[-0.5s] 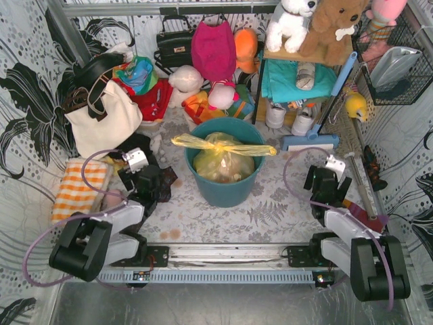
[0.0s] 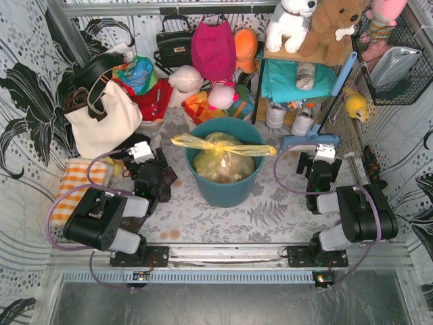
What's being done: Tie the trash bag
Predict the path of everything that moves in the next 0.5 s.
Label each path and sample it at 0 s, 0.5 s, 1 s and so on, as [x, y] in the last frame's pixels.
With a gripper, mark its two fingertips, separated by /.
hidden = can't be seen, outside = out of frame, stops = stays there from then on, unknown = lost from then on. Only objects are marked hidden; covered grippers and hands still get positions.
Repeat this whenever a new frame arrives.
robot's right gripper: [307, 159]/[329, 163] [300, 157]/[322, 158]

